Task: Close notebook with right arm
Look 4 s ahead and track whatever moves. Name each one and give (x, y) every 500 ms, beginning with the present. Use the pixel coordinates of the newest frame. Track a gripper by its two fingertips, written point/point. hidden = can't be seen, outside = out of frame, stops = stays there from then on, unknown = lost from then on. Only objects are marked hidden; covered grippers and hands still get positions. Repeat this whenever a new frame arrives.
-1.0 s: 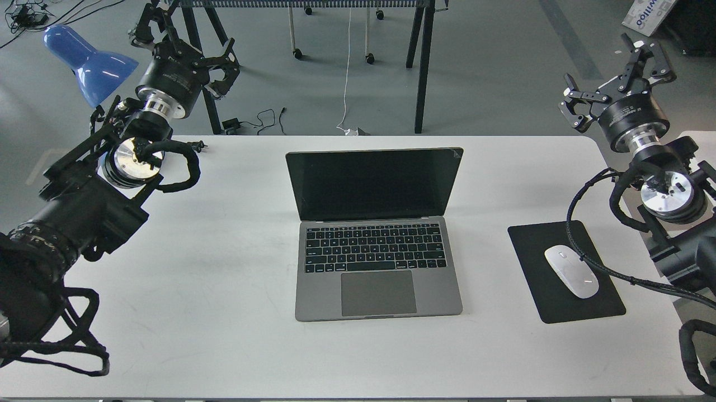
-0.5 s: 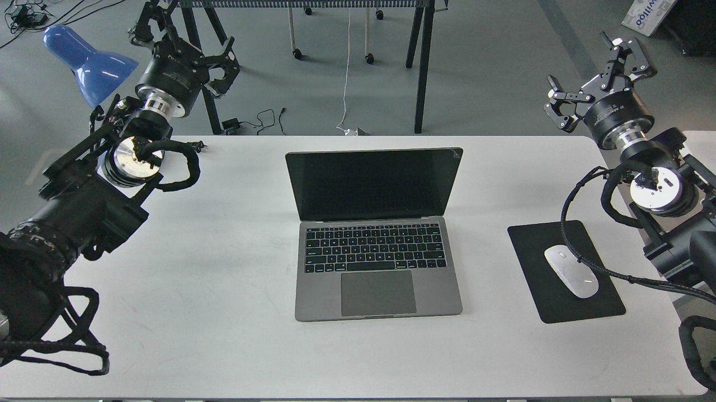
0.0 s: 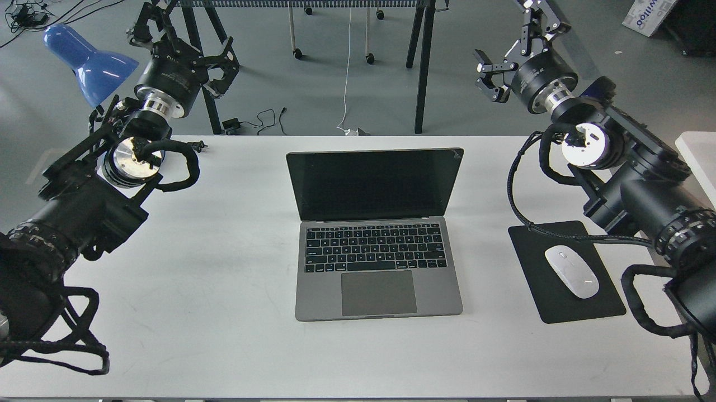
gray laptop: (376, 234) (376, 234) (376, 241) (377, 260) (378, 266) stops
robot's right gripper: outside/(475, 48) (430, 43)/(411, 92) (391, 76)/(378, 126) (387, 114)/(378, 162) (393, 157)/(387, 203) (390, 193)/(389, 237) (393, 227)/(397, 268) (395, 235)/(400, 276) (459, 92)/(441, 139)

